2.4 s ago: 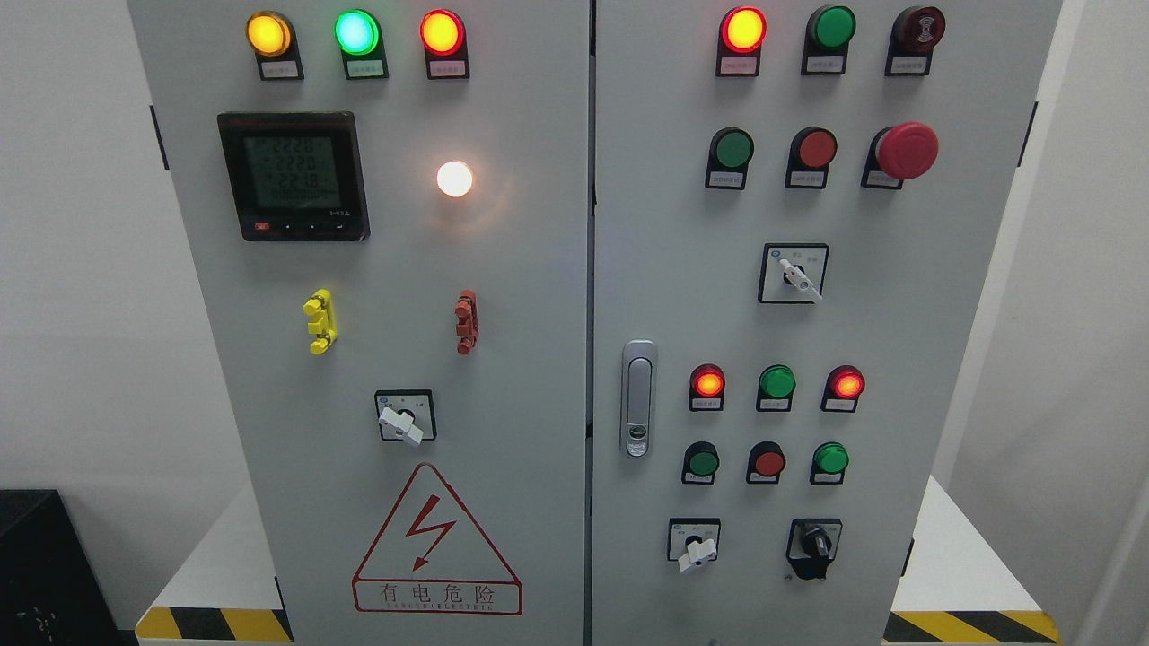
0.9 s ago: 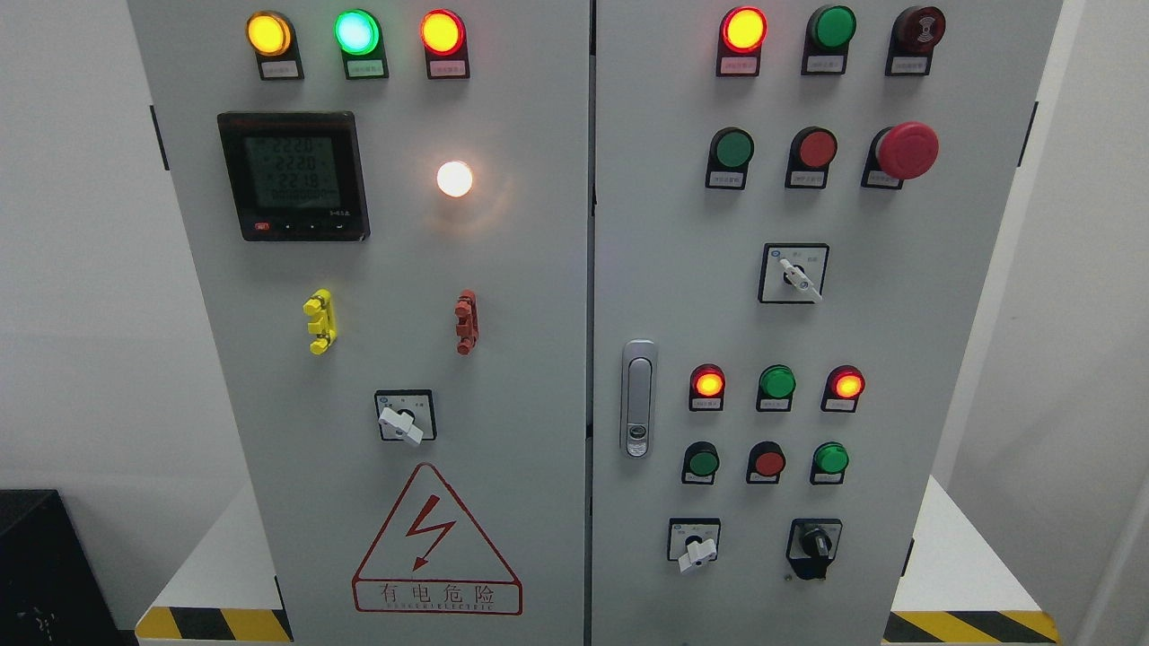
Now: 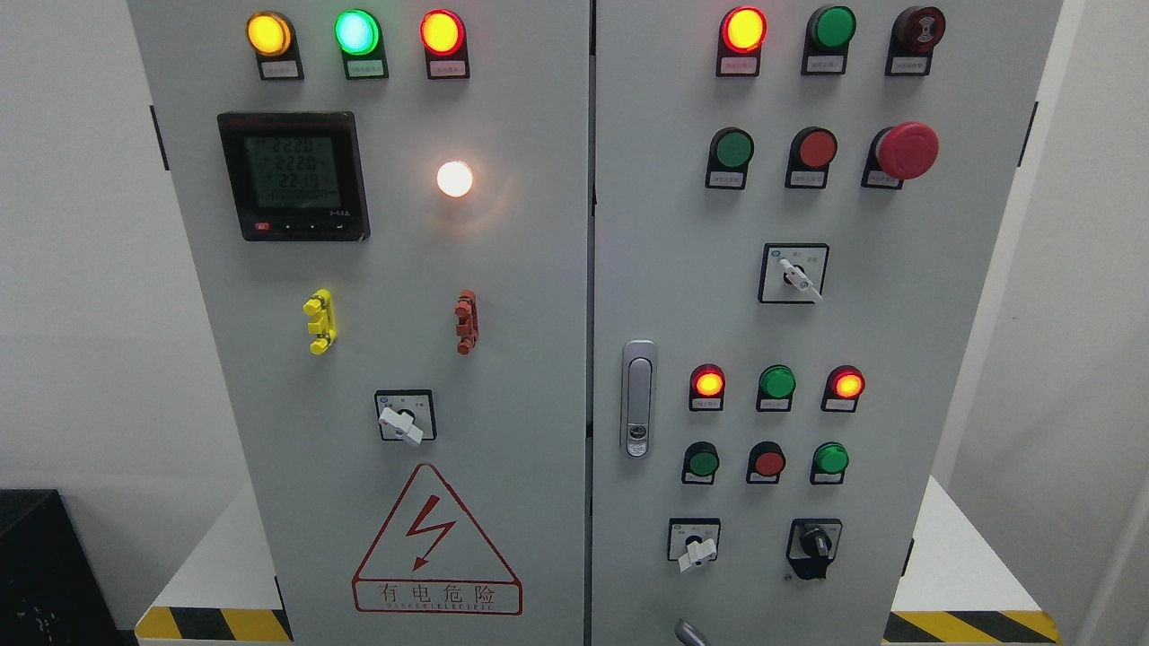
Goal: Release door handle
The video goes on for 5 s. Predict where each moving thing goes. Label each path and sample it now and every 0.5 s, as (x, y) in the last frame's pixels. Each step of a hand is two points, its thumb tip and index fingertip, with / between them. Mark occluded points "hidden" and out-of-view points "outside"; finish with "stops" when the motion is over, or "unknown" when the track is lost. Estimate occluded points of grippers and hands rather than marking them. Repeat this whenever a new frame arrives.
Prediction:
grey five-fingered robot hand: (628, 644)/(680, 626) (621, 644)/(668, 594) (605, 626)/(659, 523) (594, 575)/(641, 471) (590, 555)/(633, 455) (589, 540)/(630, 442) (595, 531)/(633, 434) (596, 526)/(636, 431) (598, 531)/(635, 434) (598, 540)/(634, 441) (598, 546)/(635, 448)

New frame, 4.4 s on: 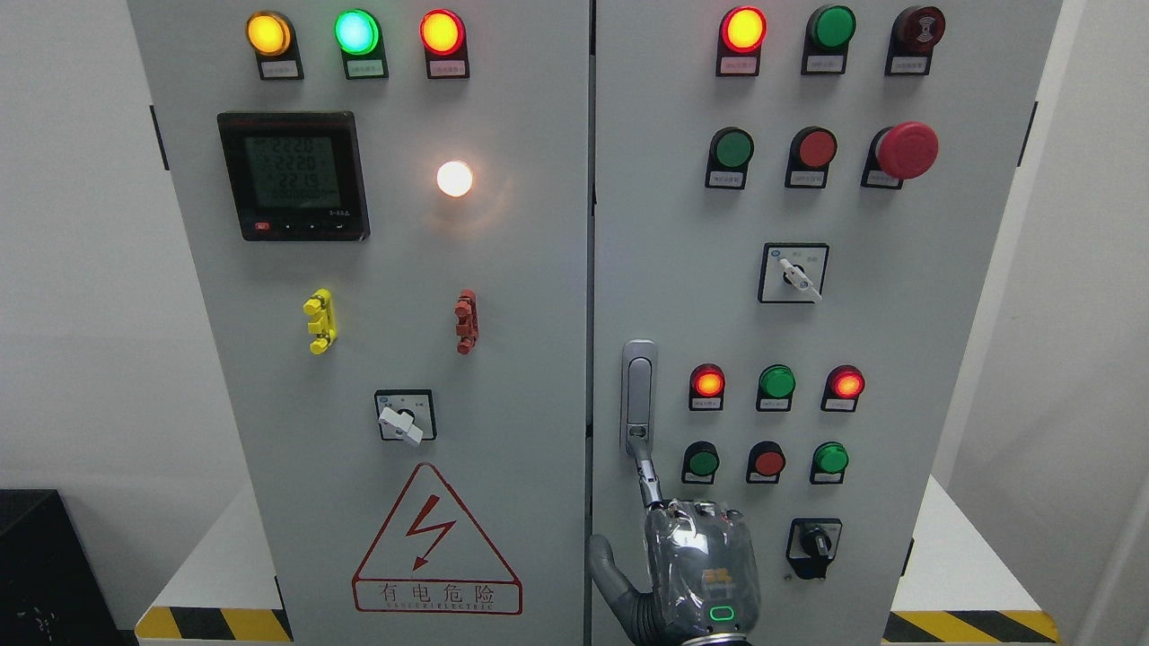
grey five-fingered robot hand: (598, 538)/(634, 440) (598, 545)/(635, 446) (598, 552)/(635, 453) (598, 554)/(636, 456) (598, 553)/(636, 454) (599, 546)/(637, 449) (601, 535)/(641, 478) (597, 503)/(652, 493) (596, 470)/(662, 481) (598, 444)/(668, 462) (607, 434)/(673, 452)

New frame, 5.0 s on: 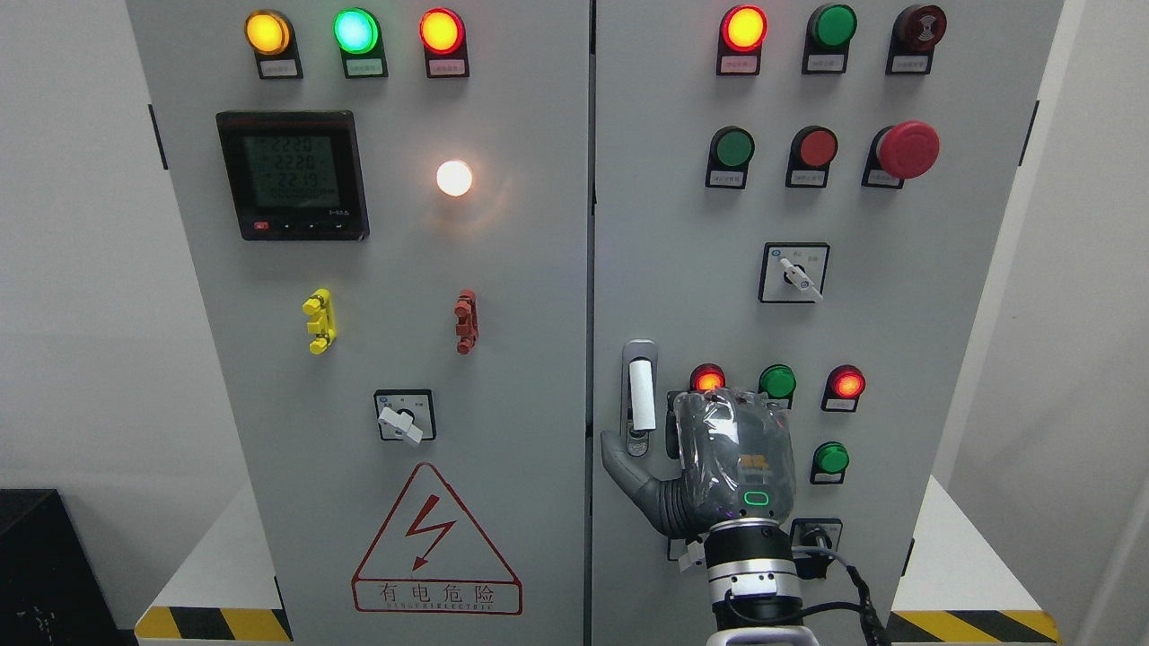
silver door handle: (643, 395) (643, 395) (643, 395) (643, 395) (644, 394) (648, 393) (658, 390) (661, 385) stops
grey five-fingered robot hand: (607, 434)/(673, 452) (617, 427)/(675, 451) (622, 425)/(675, 450) (624, 425)/(677, 449) (628, 424)/(683, 446) (636, 421)/(693, 442) (659, 419)/(714, 438) (675, 413)/(727, 435) (687, 407)/(736, 431) (693, 400)/(741, 425) (695, 395)/(743, 422)

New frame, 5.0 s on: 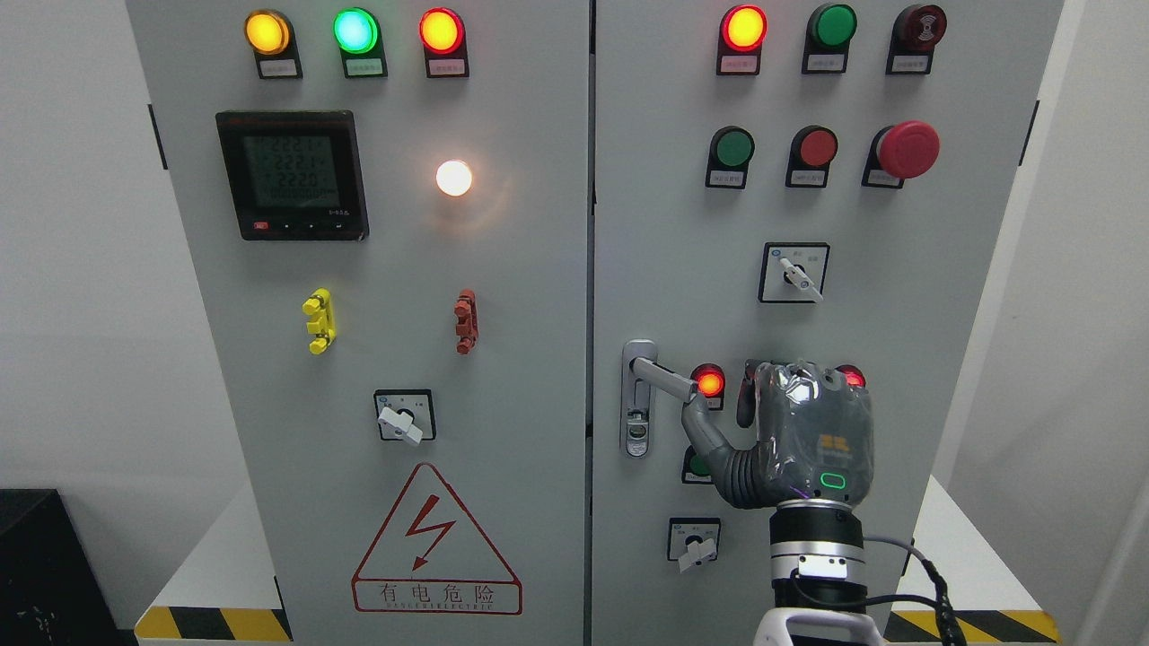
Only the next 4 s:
grey five-fingered robot hand: (695, 395)/(743, 422) (698, 386)/(747, 415) (698, 407)/(745, 428) (697, 428)/(743, 441) (698, 448)/(744, 444) (704, 463)/(756, 399) (720, 474)/(783, 363) (740, 476)/(809, 358) (746, 478)/(817, 359)

